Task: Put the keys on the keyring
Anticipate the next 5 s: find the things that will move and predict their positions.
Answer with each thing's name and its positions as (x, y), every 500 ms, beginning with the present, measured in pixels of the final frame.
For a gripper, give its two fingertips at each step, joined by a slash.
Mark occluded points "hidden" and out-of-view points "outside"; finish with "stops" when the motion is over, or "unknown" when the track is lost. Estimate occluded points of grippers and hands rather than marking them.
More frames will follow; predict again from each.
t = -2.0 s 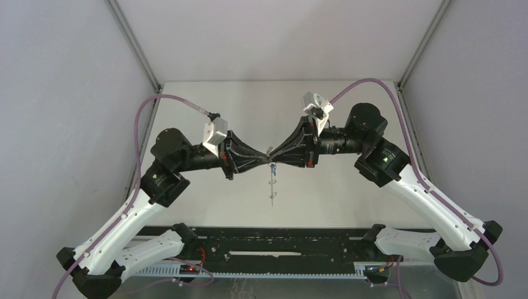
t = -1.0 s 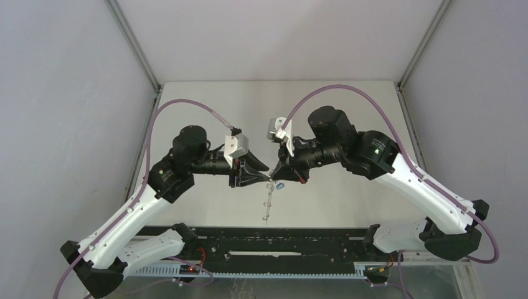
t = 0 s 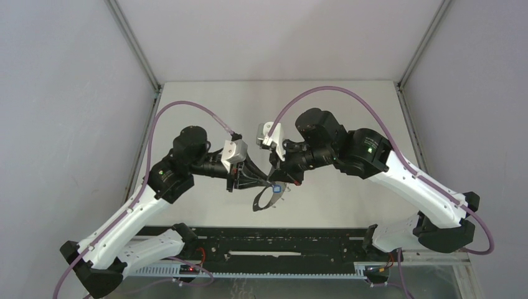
large metal keyring plate: (270, 194) (268, 194) (271, 179) (273, 171) (272, 170) (269, 162) stops
key with blue tag: (276, 189) (275, 190) (277, 174) (278, 164) (279, 161) (276, 153) (275, 151) stops
robot's left gripper: (270, 181)/(269, 184) (269, 184)/(269, 184) (272, 165)/(272, 165) (274, 156)/(274, 156) (274, 155)/(274, 155) (271, 144)/(271, 144) stops
robot's right gripper: (268, 179)/(268, 179) (268, 181)/(268, 181) (290, 159)/(295, 144) (287, 154)/(287, 147) (284, 151)/(281, 145) (283, 160)/(283, 152) (274, 158)/(275, 155) (272, 168)/(275, 162) (272, 165)/(279, 152) (274, 155)/(276, 152) (270, 158)/(277, 147)

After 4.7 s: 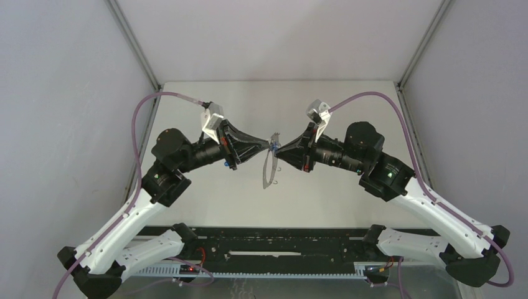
robot's left gripper: (269, 143)/(269, 143) (268, 143)/(268, 143) (268, 142)/(268, 142) (268, 145)/(268, 145) (267, 146)/(267, 146) (264, 138)/(264, 138) (263, 137)/(263, 137) (252, 133)/(264, 160) (258, 162)/(258, 189) (270, 182)/(265, 196) (272, 177)/(271, 179)
robot's right gripper: (275, 153)/(276, 151) (272, 154)/(276, 147) (274, 150)/(274, 150) (275, 160)/(275, 160) (278, 164)/(290, 141) (267, 176)/(279, 150) (269, 156)/(271, 154) (280, 151)/(280, 151) (276, 158)/(276, 158) stops

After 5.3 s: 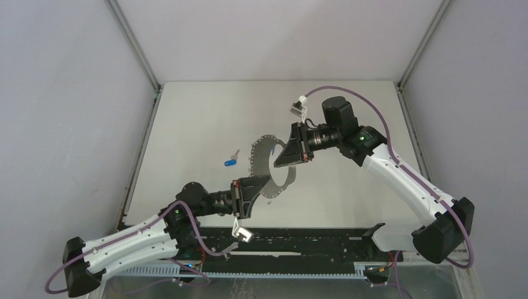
large metal keyring plate: (272, 166) (271, 178) (264, 195) (261, 200) (264, 199) (270, 193) (270, 195) stops
key with blue tag: (273, 151) (279, 181) (266, 212) (260, 220) (258, 217) (266, 211) (266, 216) (266, 218) (269, 213) (270, 210) (271, 209)
robot's left gripper: (271, 179)/(271, 179) (267, 176)/(268, 182) (271, 188)/(271, 194) (270, 189)/(270, 196) (269, 179)/(269, 197) (263, 165)/(266, 184) (265, 176)/(265, 193) (268, 172)/(270, 187) (269, 194)/(269, 194) (269, 183)/(269, 194) (266, 175)/(266, 188)
robot's right gripper: (274, 165)/(276, 165) (290, 156)/(301, 143) (293, 189)/(292, 159) (275, 200)/(274, 184) (271, 187)/(271, 187) (273, 187)/(273, 187) (273, 188)/(273, 188) (273, 192)/(273, 192) stops

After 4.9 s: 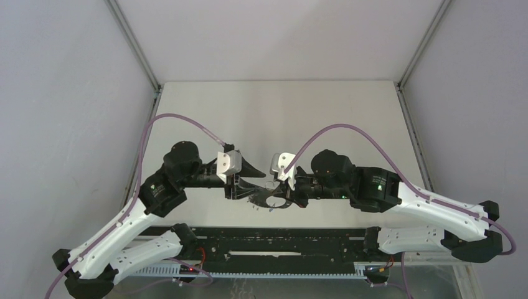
large metal keyring plate: (270, 197) (270, 197) (270, 195) (271, 196) (271, 196) (271, 195) (271, 199) (271, 197) (267, 203) (268, 209) (267, 220)
key with blue tag: (271, 209) (271, 209) (271, 216) (273, 217) (272, 213) (271, 206) (271, 216) (275, 214) (273, 221) (275, 232) (272, 241)
robot's left gripper: (266, 176)/(267, 188) (267, 182)/(267, 188) (266, 180)/(267, 184) (266, 179)/(268, 195) (266, 177)/(268, 190) (267, 185)/(268, 187) (267, 189)/(267, 189) (264, 184)/(265, 188) (267, 190)/(267, 196) (267, 199)/(267, 199) (264, 211)/(264, 211)
robot's right gripper: (273, 194)/(273, 194) (272, 193)/(272, 193) (274, 189)/(274, 189) (272, 193)/(272, 193) (272, 193)/(272, 193) (272, 191)/(272, 191) (272, 193)/(272, 193) (271, 193)/(271, 193) (267, 197)/(267, 197) (267, 206)/(267, 199) (289, 200)/(288, 178)

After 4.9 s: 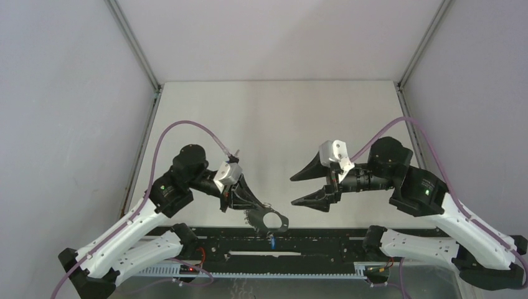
large metal keyring plate: (266, 220) (268, 222) (269, 222) (270, 221) (271, 212) (268, 205) (265, 205) (264, 206) (269, 209) (276, 208) (277, 210)
key with blue tag: (272, 240) (274, 244) (274, 245) (273, 245) (273, 226) (271, 219) (268, 218) (266, 219) (277, 225) (289, 223) (290, 235)
robot's left gripper: (264, 209)/(264, 209) (264, 213)/(264, 213) (265, 213)/(265, 213) (268, 205)/(265, 213) (262, 175)/(259, 199) (262, 179)/(260, 196) (261, 187)/(261, 190) (262, 187)/(261, 195) (262, 192)/(262, 192) (265, 190)/(265, 190) (268, 185)/(268, 185)
robot's right gripper: (290, 201)/(288, 179) (277, 208)/(274, 191) (268, 208)/(266, 199) (268, 208)/(268, 208) (270, 197)/(270, 197) (267, 187)/(267, 187) (265, 189)/(265, 189) (263, 190)/(263, 190) (262, 192)/(262, 192) (283, 194)/(287, 179) (273, 192)/(274, 180)

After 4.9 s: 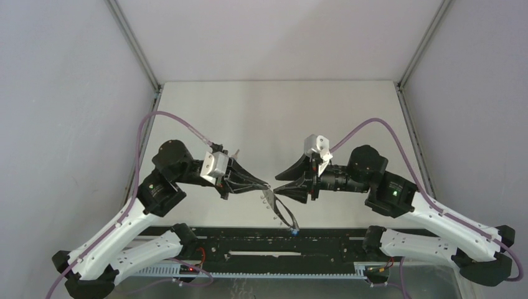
large metal keyring plate: (279, 209) (268, 214) (268, 207) (268, 203) (269, 203) (274, 199) (272, 210) (267, 205) (267, 217) (268, 217) (269, 211)
key with blue tag: (294, 231) (266, 253) (262, 226) (261, 212) (267, 218) (276, 219) (266, 239) hidden (256, 236) (261, 224) (277, 220)
robot's left gripper: (268, 186)/(268, 186) (268, 182)/(268, 182) (268, 180)/(268, 180) (269, 185)/(269, 185) (268, 185)/(268, 185) (265, 180)/(264, 191) (267, 182)/(266, 193) (268, 191)/(266, 198) (267, 195)/(266, 198) (267, 198)/(265, 207) (266, 199)/(265, 202)
robot's right gripper: (274, 190)/(275, 178) (268, 193)/(270, 180) (269, 187)/(272, 176) (271, 184)/(273, 176) (269, 184)/(269, 184) (275, 183)/(275, 183) (274, 193)/(274, 193) (269, 195)/(269, 195) (270, 199)/(270, 199) stops

